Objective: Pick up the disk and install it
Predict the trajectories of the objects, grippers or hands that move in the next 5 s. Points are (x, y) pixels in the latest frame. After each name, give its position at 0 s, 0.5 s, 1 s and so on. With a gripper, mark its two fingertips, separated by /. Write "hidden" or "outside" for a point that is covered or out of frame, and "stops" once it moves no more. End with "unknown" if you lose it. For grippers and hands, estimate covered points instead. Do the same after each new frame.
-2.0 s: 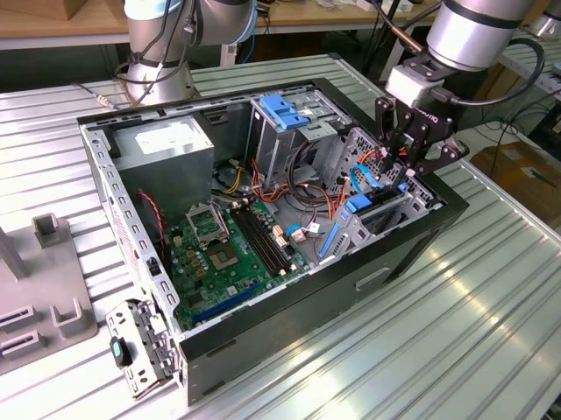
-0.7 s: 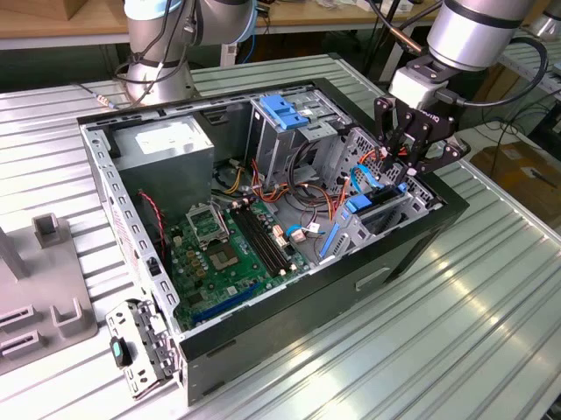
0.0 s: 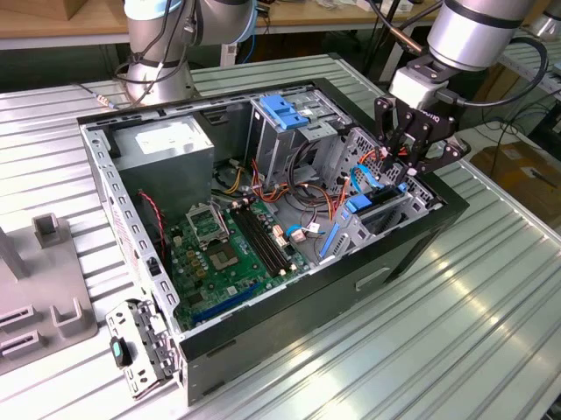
gripper: (389, 168)/(402, 178) (390, 167)/(404, 178) (392, 166)/(406, 176) (392, 166)/(406, 176) (393, 166)/(407, 176) (394, 163)/(409, 173) (397, 159)/(411, 169) stops

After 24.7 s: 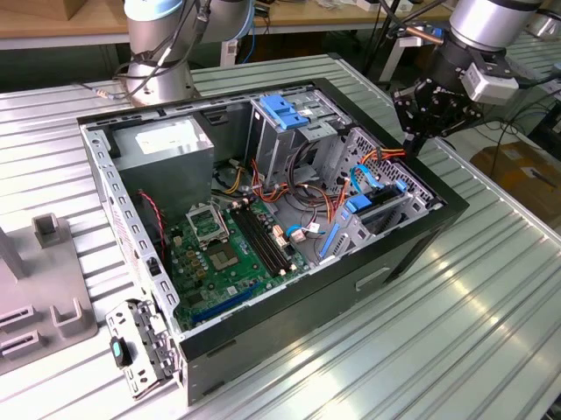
black SATA power connector: (409, 155) (411, 152) (409, 152) (401, 155) stops
gripper: (409, 147)/(413, 147) (411, 144)/(415, 144) (411, 143)/(415, 144) (402, 147)/(406, 147) (398, 148)/(402, 148) (398, 148)/(402, 148) (399, 148)/(403, 149) stops

